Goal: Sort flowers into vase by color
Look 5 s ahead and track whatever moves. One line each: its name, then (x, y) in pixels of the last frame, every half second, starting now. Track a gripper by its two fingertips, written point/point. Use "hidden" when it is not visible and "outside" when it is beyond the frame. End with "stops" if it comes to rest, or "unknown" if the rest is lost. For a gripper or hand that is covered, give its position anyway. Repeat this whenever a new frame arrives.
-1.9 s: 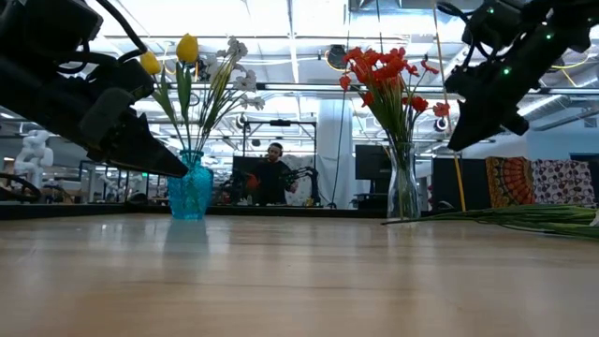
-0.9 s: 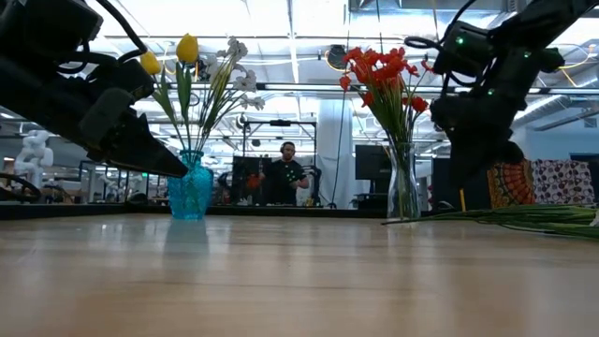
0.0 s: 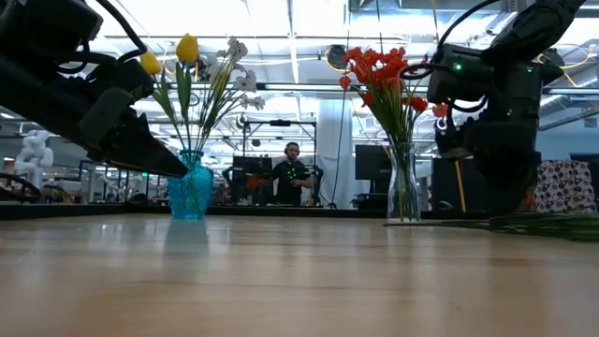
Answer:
white flower bunch: (569, 225) (457, 201) (364, 195) (300, 202) (303, 211) (305, 218) (305, 218) (298, 218) (279, 216) (250, 170) (216, 66)
robot's left gripper: (185, 174)/(187, 171) (185, 174)/(187, 171) (176, 169)/(172, 158) (174, 172)/(171, 160) (185, 170)/(186, 159) (196, 170)/(200, 162) (248, 171)/(254, 166) (266, 222)/(271, 222) (247, 234)/(248, 234) (209, 196)/(209, 195) (215, 61)/(215, 60)
robot's right gripper: (496, 226)/(497, 228) (393, 175)/(393, 175) (283, 180)/(283, 180) (252, 182)/(248, 177) (261, 184)/(253, 181) (322, 182)/(319, 183) (430, 155)/(431, 155) (465, 163)/(467, 164) (446, 155)/(448, 156) (445, 154)/(447, 155) (442, 152)/(444, 152)

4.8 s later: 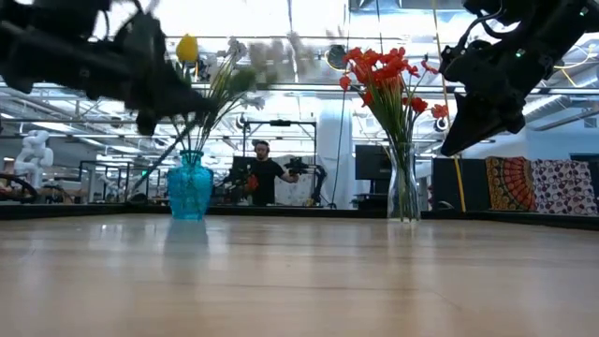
white flower bunch: (223, 101) (206, 14) (212, 38) (215, 74) (216, 101) (213, 110) (212, 110) (212, 109) (212, 107) (213, 103) (213, 101)
robot's left gripper: (218, 117)/(218, 117) (208, 25)/(208, 24) (210, 55)/(210, 54) (212, 76)/(212, 76) (215, 109)/(216, 109) (201, 120)/(201, 120) (200, 125)/(202, 124) (198, 136)/(205, 134) (194, 130)/(203, 130) (190, 118)/(199, 117) (205, 104)/(209, 102)
robot's right gripper: (444, 153)/(445, 153) (437, 155)/(439, 155) (435, 175)/(436, 175) (425, 171)/(427, 170) (425, 171)/(427, 171) (425, 171)/(427, 171) (421, 167)/(423, 167) stops

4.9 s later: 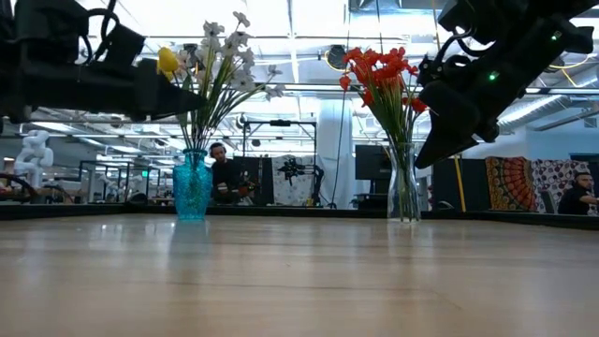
robot's left gripper: (201, 104)/(207, 101) (207, 118)/(207, 118) (179, 115)/(179, 115) (149, 98)/(149, 98) (141, 77)/(141, 77) (150, 84)/(150, 84) stops
robot's right gripper: (418, 165)/(419, 165) (410, 175)/(411, 175) (410, 182)/(411, 181) (409, 182)/(411, 181) (409, 182)/(411, 182) (409, 182)/(411, 182) (406, 187)/(406, 187) (396, 181)/(396, 181) (418, 121)/(418, 121) (441, 120)/(441, 120) (471, 91)/(471, 91)

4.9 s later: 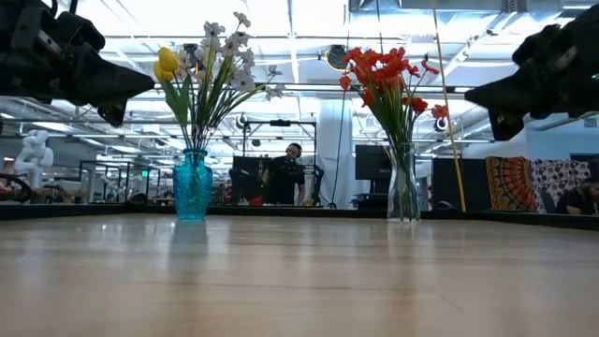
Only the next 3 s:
robot's right gripper: (464, 98)/(464, 98) (475, 87)/(475, 87) stops

